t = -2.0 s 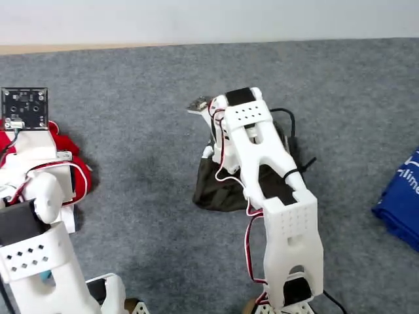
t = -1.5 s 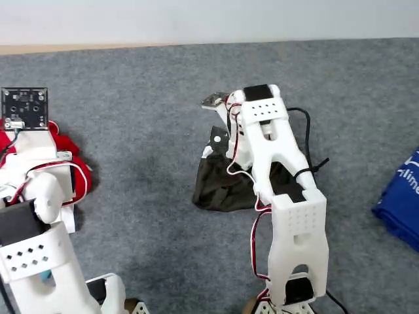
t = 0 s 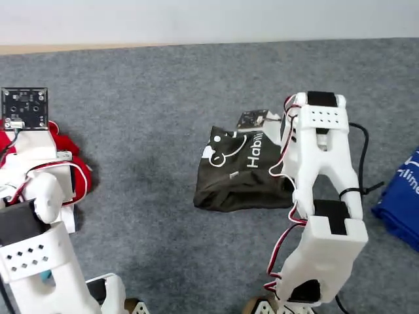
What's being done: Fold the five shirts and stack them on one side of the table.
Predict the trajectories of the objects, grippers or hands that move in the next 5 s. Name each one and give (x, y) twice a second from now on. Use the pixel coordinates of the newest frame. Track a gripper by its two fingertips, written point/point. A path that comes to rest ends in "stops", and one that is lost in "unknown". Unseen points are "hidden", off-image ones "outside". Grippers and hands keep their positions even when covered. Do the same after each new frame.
left gripper: (58, 207)/(47, 208) (58, 207)/(47, 208) (58, 207)/(47, 208) (58, 207)/(47, 208) (58, 206)/(48, 208) (62, 204)/(52, 206) (66, 206)/(56, 208) stops
right gripper: (295, 173)/(293, 179) (303, 164)/(301, 169) (259, 160)/(255, 166) (236, 184)/(232, 190) (266, 181)/(263, 186) (266, 161)/(261, 164) (286, 153)/(278, 155) (294, 141)/(282, 143) (295, 136)/(283, 138) (294, 134)/(286, 135) (296, 132)/(287, 134)

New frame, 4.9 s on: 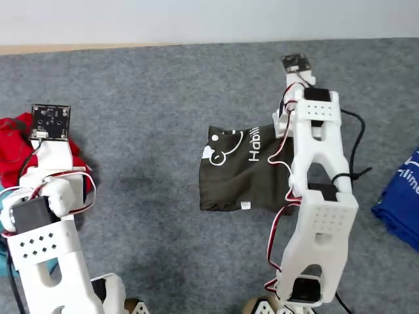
left gripper: (67, 207)/(56, 208) (67, 207)/(56, 208) (67, 207)/(56, 208) (67, 207)/(56, 208) (67, 207)/(56, 208) (67, 207)/(56, 208) (67, 207)/(56, 209) (68, 214)/(58, 215) (69, 220)/(59, 221) stops
right gripper: (294, 132)/(287, 132) (291, 130)/(276, 134) (258, 127)/(243, 134) (225, 131)/(215, 138) (220, 133)/(215, 137) (223, 142)/(217, 146) (226, 150)/(220, 154) (228, 161)/(222, 165) (227, 174)/(221, 178) (226, 176)/(220, 180) (223, 178)/(217, 182)

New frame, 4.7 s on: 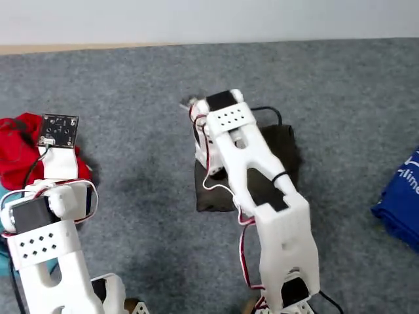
dark olive printed shirt: (246, 169) (246, 169) (246, 169) (246, 169) (246, 169) (246, 170) (247, 170) (257, 167) (275, 157) (283, 148) (283, 148)
right gripper: (226, 175)/(220, 179) (221, 181)/(215, 185) (215, 187)/(209, 192) (245, 191)/(237, 194) (274, 195)/(265, 196) (290, 184)/(267, 185) (288, 196)/(264, 197) (293, 182)/(286, 183) (320, 158)/(316, 163) (330, 137)/(322, 140) (334, 131)/(316, 127)

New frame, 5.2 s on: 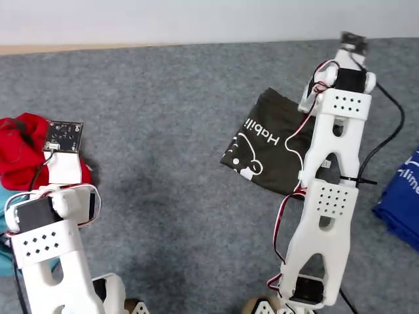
dark olive printed shirt: (283, 148) (283, 148) (284, 146) (285, 145) (299, 142) (364, 144) (388, 164) (400, 184) (404, 190) stops
right gripper: (336, 128)/(314, 121) (310, 145)/(286, 135) (303, 147)/(287, 140) (295, 148)/(288, 145) (313, 142)/(306, 139) (378, 137)/(372, 132) outside outside outside outside outside

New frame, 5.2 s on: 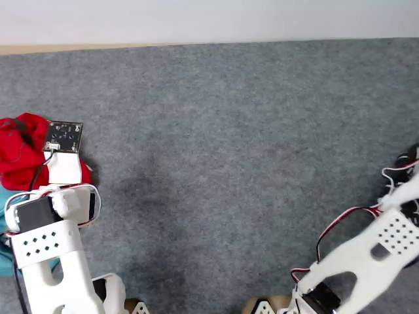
red shirt: (41, 158) (41, 158) (41, 158) (41, 158) (41, 158) (41, 158) (41, 158) (63, 138) (90, 120) (116, 129) (142, 138)
left gripper: (71, 225)/(61, 226) (71, 225)/(61, 226) (71, 225)/(61, 226) (74, 222)/(57, 219) (77, 220)/(53, 213) (70, 198)/(46, 193) (61, 171)/(38, 170) (74, 120)/(59, 120) (89, 78)/(78, 78) (84, 97)/(64, 97) (79, 116)/(49, 116)
right gripper: outside outside (418, 170)/(409, 160) (409, 176)/(400, 168) (399, 181)/(390, 175) (393, 189)/(385, 183) (388, 197)/(381, 191) (387, 198)/(380, 193) (383, 197)/(376, 192) (365, 190)/(356, 187) (347, 183)/(337, 181)

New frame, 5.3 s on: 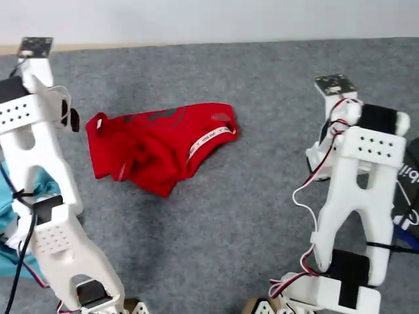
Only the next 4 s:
red shirt: (157, 144) (157, 144) (157, 144) (157, 144) (160, 148) (165, 151) (171, 152) stops
left gripper: (77, 128)/(41, 128) (60, 130)/(27, 131) (43, 131)/(14, 134) (26, 133)/(0, 137) (23, 132)/(0, 135) (27, 129)/(4, 132) (39, 129)/(11, 132) (44, 136)/(14, 137) (44, 136)/(14, 137)
right gripper: (336, 179)/(325, 178) (288, 177)/(277, 182) (239, 176)/(228, 186) (191, 174)/(179, 190) (210, 166)/(202, 177) (230, 160)/(223, 169) (236, 168)/(226, 181) (221, 192)/(208, 211) (223, 190)/(214, 203)

